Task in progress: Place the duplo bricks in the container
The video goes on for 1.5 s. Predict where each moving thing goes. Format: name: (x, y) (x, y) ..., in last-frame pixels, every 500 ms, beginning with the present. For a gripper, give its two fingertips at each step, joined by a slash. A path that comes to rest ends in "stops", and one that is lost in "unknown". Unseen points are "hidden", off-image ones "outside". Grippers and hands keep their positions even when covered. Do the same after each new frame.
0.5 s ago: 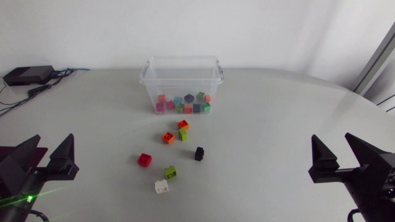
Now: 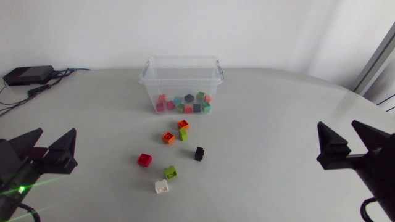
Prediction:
robot's left gripper: (45, 133)/(80, 134) (87, 129)/(116, 136) (123, 145)/(145, 154) (133, 158)/(151, 166)
robot's right gripper: (313, 127)/(349, 126) (295, 116)/(328, 114) (267, 125)/(294, 119) (252, 138)/(276, 129)

